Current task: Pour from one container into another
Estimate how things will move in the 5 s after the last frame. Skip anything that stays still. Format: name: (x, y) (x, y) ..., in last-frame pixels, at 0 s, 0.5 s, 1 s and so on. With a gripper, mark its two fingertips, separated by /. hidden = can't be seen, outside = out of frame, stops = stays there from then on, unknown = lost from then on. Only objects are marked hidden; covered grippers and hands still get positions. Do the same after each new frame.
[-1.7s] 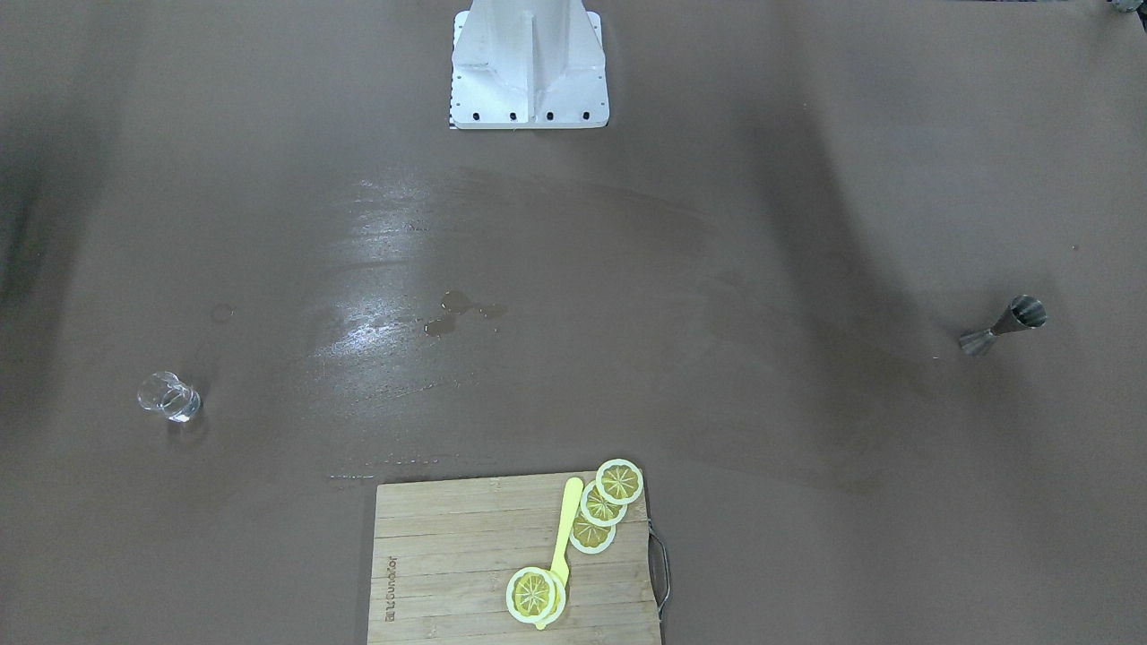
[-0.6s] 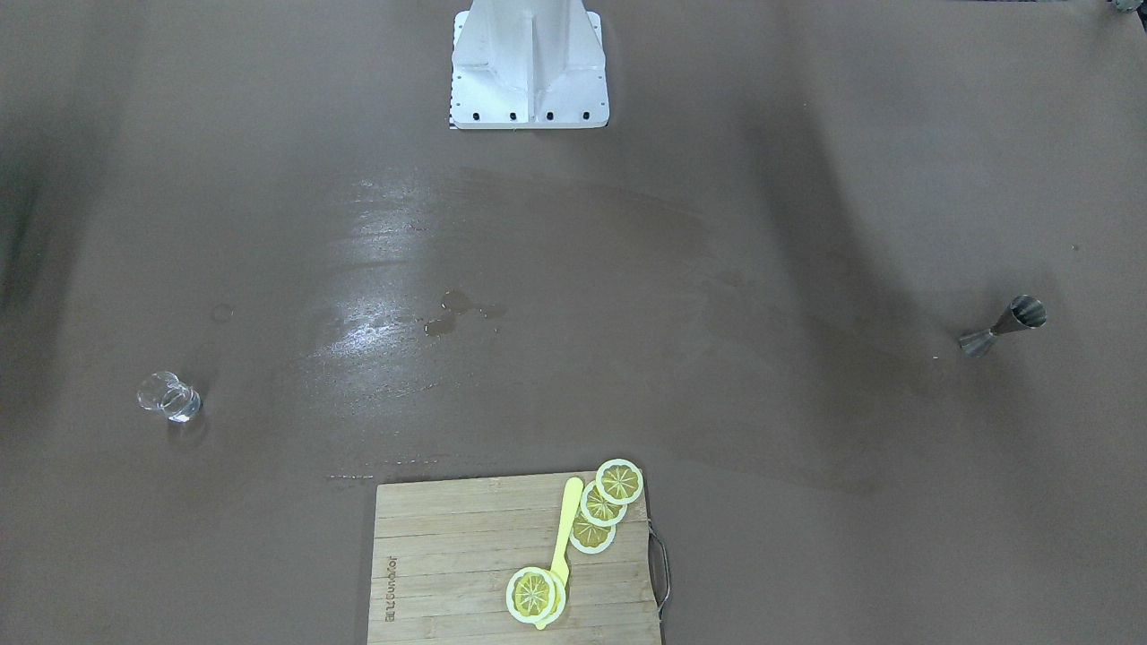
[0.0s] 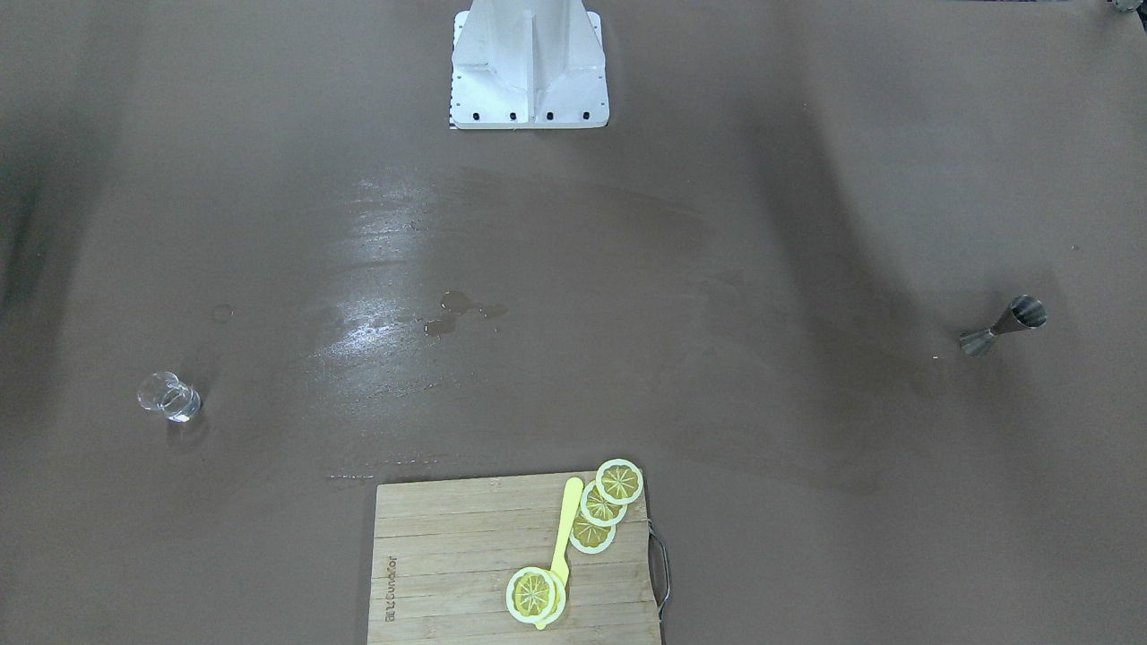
robot's right gripper: outside outside outside outside outside outside outside outside (35, 369)/outside (55, 350)/outside (86, 313)/(33, 377)

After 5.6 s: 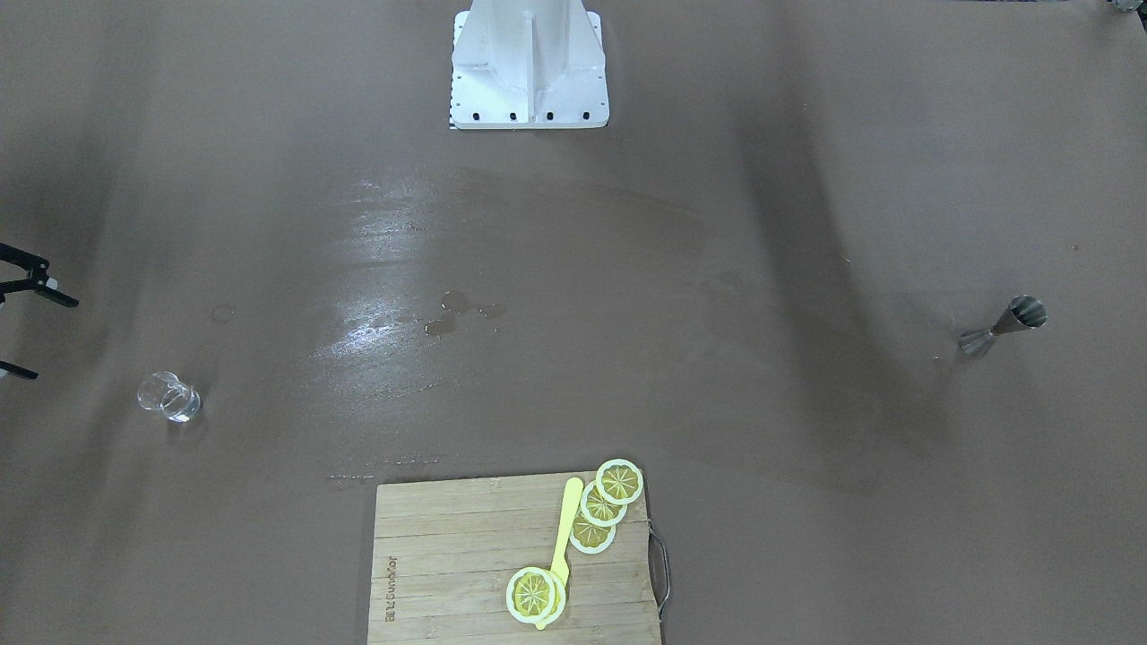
robot's left gripper: outside outside outside outside/(1114, 196) outside/(1085, 200) outside/(1066, 195) (1126, 190)/(1052, 188) (1095, 185)/(1029, 179) (1089, 181)/(1028, 174) (1058, 181)/(996, 174) (1047, 196)/(988, 189)
robot's right gripper: (71, 310)/(32, 376) (89, 316)/(61, 379) (84, 351)/(57, 416) (106, 373)/(82, 438) (120, 370)/(99, 436) (139, 370)/(122, 436) (153, 369)/(138, 434) (167, 372)/(153, 436) (173, 368)/(161, 430) stops

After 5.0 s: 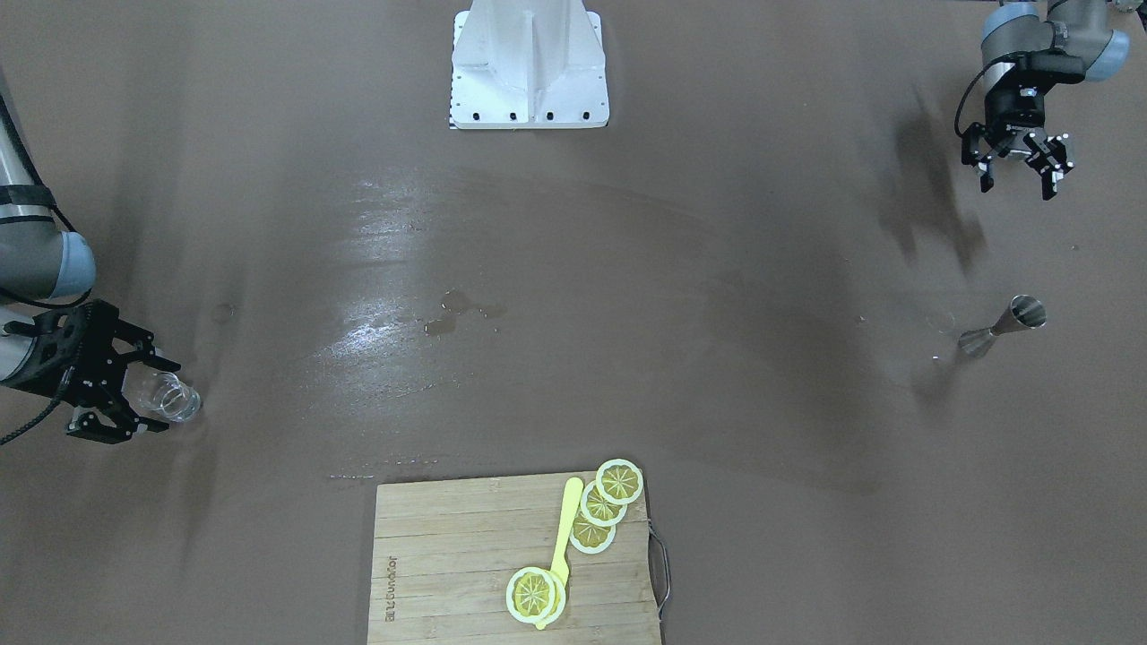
clear glass measuring cup: (170, 398) (170, 398) (168, 400) (162, 404) (140, 418) (134, 426) (137, 431) (149, 432) (164, 433) (177, 431) (188, 420)
steel jigger: (1004, 326) (1004, 326) (1004, 326) (1004, 326) (1004, 326) (1004, 326) (1004, 326) (1003, 326) (996, 330) (983, 329) (911, 329)
robot's left gripper: (1047, 197)/(989, 190) (1046, 213)/(991, 208) (1024, 217)/(972, 214) (999, 236)/(947, 239) (1015, 271)/(967, 284) (1030, 297)/(986, 313) (1025, 315)/(984, 332) (1038, 330)/(1001, 349) (1023, 345)/(997, 358) (1002, 357)/(992, 362) (956, 354)/(944, 358)
robot's right gripper: (175, 374)/(164, 428) (176, 374)/(165, 428) (178, 381)/(170, 422) (169, 393)/(161, 427) (152, 408)/(143, 444) (147, 419)/(136, 457) (155, 414)/(140, 453) (167, 417)/(152, 458) (181, 420)/(166, 460) (195, 420)/(181, 459) (204, 417)/(191, 456)

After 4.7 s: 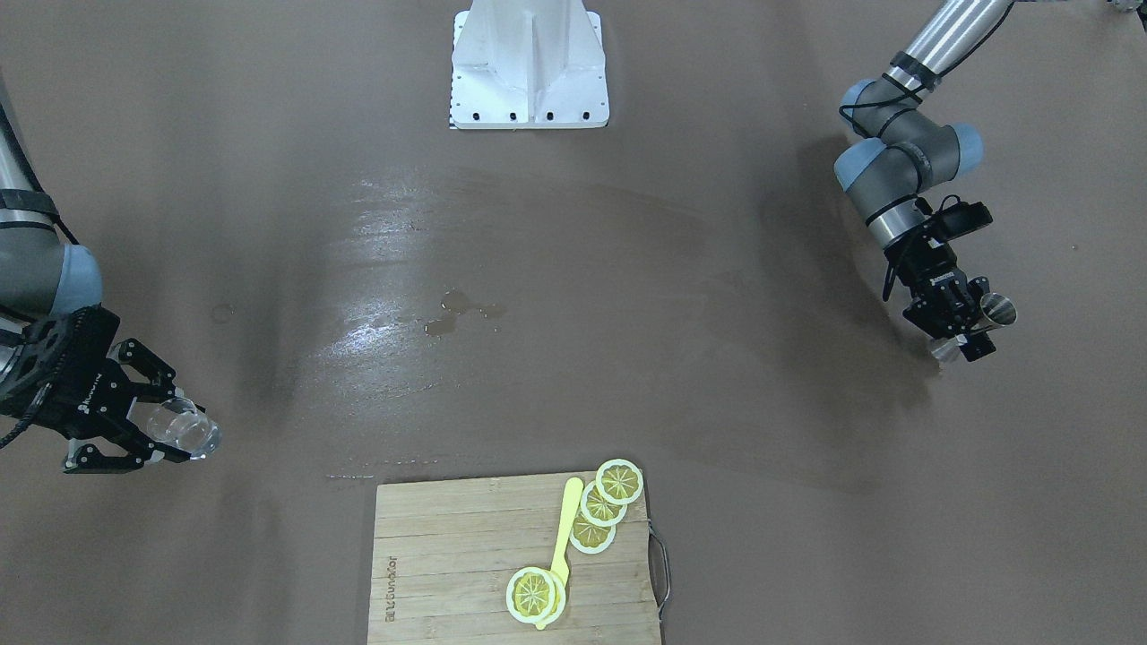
clear glass measuring cup: (183, 428) (194, 411) (205, 394) (216, 377) (251, 348) (287, 317) (321, 288) (338, 271) (355, 254) (363, 235) (362, 219)
steel jigger: (975, 328) (848, 331) (722, 334) (595, 337) (551, 314) (513, 289) (479, 266) (467, 259) (454, 252) (444, 246) (437, 242)
robot's left gripper: (989, 355)/(979, 360) (897, 363)/(884, 366) (748, 385)/(732, 387) (602, 383)/(584, 382) (508, 348)/(491, 344) (486, 317)/(471, 311) (475, 304)/(462, 297) (463, 301)/(450, 294) (452, 292)/(439, 284) (435, 284)/(422, 277) (428, 282)/(415, 274)
robot's right gripper: (200, 418)/(188, 457) (205, 417)/(193, 456) (220, 405)/(208, 445) (237, 366)/(225, 407) (243, 330)/(230, 372) (296, 297)/(289, 336) (339, 281)/(334, 318) (353, 264)/(349, 300) (355, 250)/(358, 282) (367, 235)/(373, 266) (348, 212)/(355, 244)

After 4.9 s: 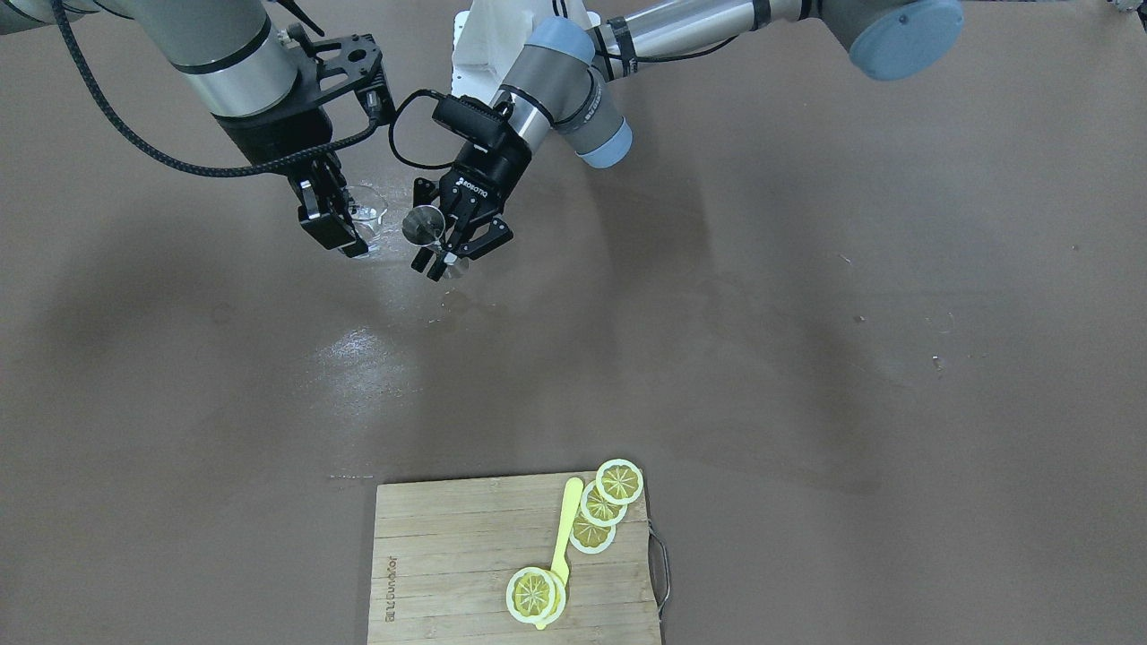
clear glass measuring cup: (364, 220) (355, 212) (346, 205) (344, 213) (343, 220) (349, 219) (354, 220) (358, 222) (363, 223) stops
robot's right gripper: (354, 217)/(361, 249) (331, 197)/(337, 231) (336, 199)/(342, 234) (340, 206)/(345, 242) (333, 211)/(338, 249) (342, 204)/(350, 241) (343, 198)/(353, 235) (354, 207)/(365, 245) (347, 208)/(361, 247) (347, 198)/(362, 237) (344, 194)/(359, 233)

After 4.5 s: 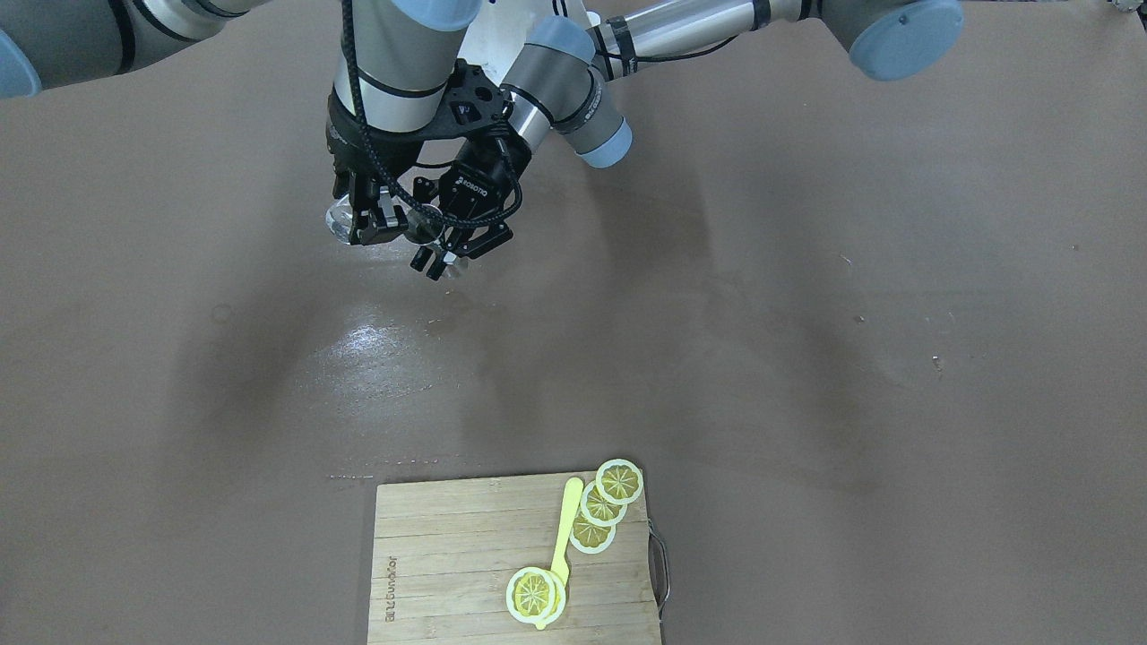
clear glass measuring cup: (366, 219) (369, 219) (373, 219) (376, 219) (375, 218) (375, 217) (378, 219) (361, 220) (299, 220) (237, 219) (183, 222)
steel jigger: (436, 242) (436, 242) (436, 242) (436, 242) (436, 242) (436, 242) (436, 242) (442, 244) (466, 252) (489, 261) (537, 269)
robot's left gripper: (428, 281)/(416, 274) (429, 281)/(416, 274) (428, 281)/(416, 273) (428, 281)/(416, 273) (428, 281)/(416, 273) (428, 281)/(416, 273) (428, 281)/(415, 273) (429, 282)/(416, 274) (429, 282)/(416, 274) (446, 291)/(433, 284) (529, 321)/(515, 315)
robot's right gripper: (347, 198)/(362, 237) (344, 195)/(359, 234) (352, 199)/(366, 238) (358, 199)/(372, 239) (351, 194)/(364, 235) (355, 195)/(369, 236) (357, 195)/(372, 235) (363, 200)/(380, 240) (320, 199)/(334, 239) (218, 191)/(225, 231) (178, 218)/(183, 253)

